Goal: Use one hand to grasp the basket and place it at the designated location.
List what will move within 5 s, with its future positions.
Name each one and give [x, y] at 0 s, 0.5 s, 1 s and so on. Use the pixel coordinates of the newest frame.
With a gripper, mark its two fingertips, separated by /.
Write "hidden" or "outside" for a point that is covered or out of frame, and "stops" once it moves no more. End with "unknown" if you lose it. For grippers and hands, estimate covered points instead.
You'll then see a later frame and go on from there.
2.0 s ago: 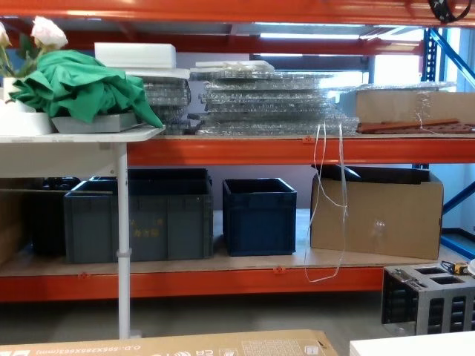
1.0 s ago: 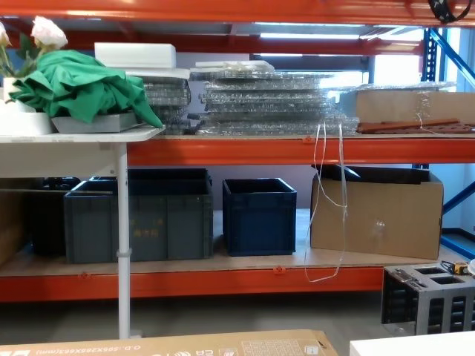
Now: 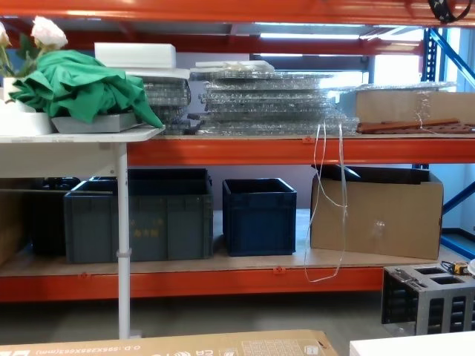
clear plastic basket with red handle: hidden hidden hidden hidden hidden [472, 260] [467, 265] [458, 273] [445, 280] [427, 284] [408, 286]
black two-finger gripper: outside outside outside outside outside outside outside outside outside [465, 253]/[469, 248] [444, 254]/[448, 248]

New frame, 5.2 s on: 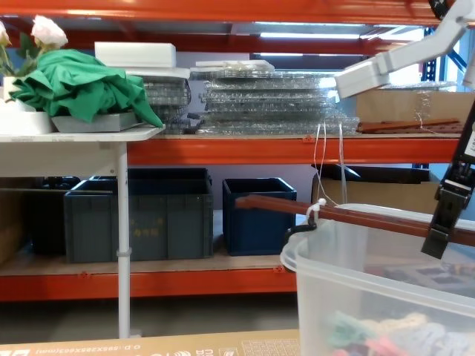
clear plastic basket with red handle: [401, 286] [382, 293] [359, 306] [327, 320] [301, 330] [282, 337] [277, 345] [276, 348] stops
black two-finger gripper: [430, 255]/[434, 248] [402, 264]/[403, 255] [374, 284]/[371, 271] [344, 315]/[338, 298] [323, 339]/[315, 326] [307, 353]/[297, 351] [304, 355]/[291, 355] [304, 355]/[290, 355] [308, 355]/[284, 355] [312, 355]/[281, 355] [312, 355]/[283, 336]

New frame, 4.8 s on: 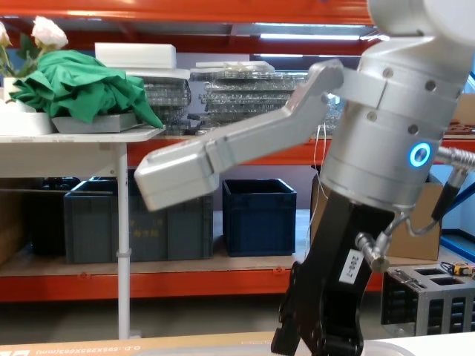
black two-finger gripper: [315, 355]/[282, 353] [306, 355]/[284, 311] [305, 326]/[285, 278] [303, 296]/[287, 244] [302, 304]/[287, 250] [301, 336]/[284, 283] [307, 355]/[283, 316] [322, 355]/[284, 346] [324, 355]/[286, 354] [318, 355]/[286, 355] [315, 355]/[287, 355]

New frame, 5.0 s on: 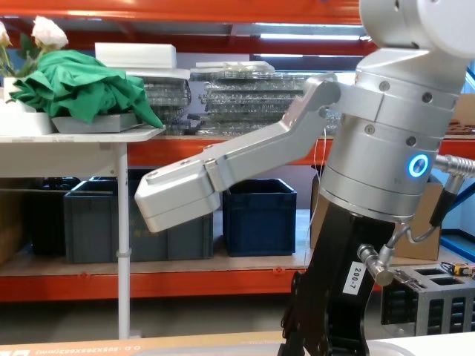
clear plastic basket with red handle: [275, 351] [275, 351] [275, 351] [276, 342] [294, 329] [336, 314] [372, 300] [402, 291] [427, 286] [444, 288] [455, 292]
black two-finger gripper: [315, 355]/[287, 355] [306, 355]/[291, 355] [303, 355]/[293, 355] [299, 355]/[291, 355] [307, 326]/[305, 316] [339, 290]/[340, 281] [384, 261]/[387, 254] [439, 241]/[443, 236] outside outside outside

